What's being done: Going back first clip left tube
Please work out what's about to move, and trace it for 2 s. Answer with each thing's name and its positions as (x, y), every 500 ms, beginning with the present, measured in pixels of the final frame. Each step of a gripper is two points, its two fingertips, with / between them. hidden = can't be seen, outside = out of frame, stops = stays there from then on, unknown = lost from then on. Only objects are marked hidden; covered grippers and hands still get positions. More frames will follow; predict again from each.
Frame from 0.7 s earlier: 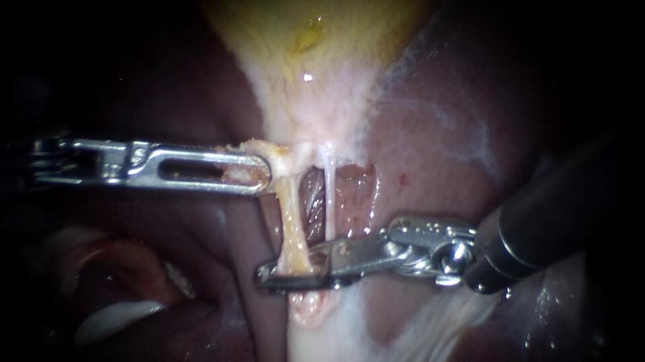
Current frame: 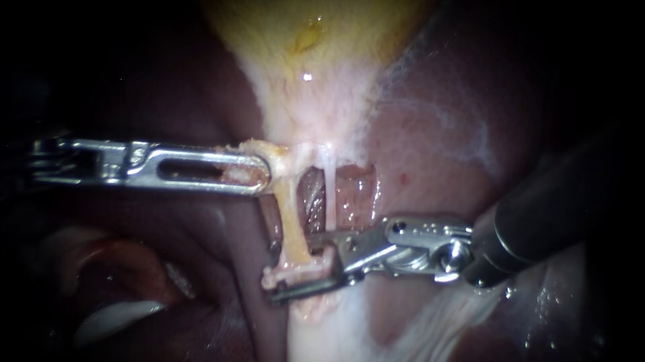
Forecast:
yellowish tube (cystic duct): (289, 216) (289, 216) (290, 217) (298, 218) (309, 219)
left gripper: (270, 176)/(266, 169) (270, 176)/(266, 169) (272, 176)/(268, 169) (284, 176)/(280, 169) (306, 174)/(301, 167)
right gripper: (272, 248)/(270, 296) (334, 208)/(334, 264) (384, 175)/(387, 238) stops

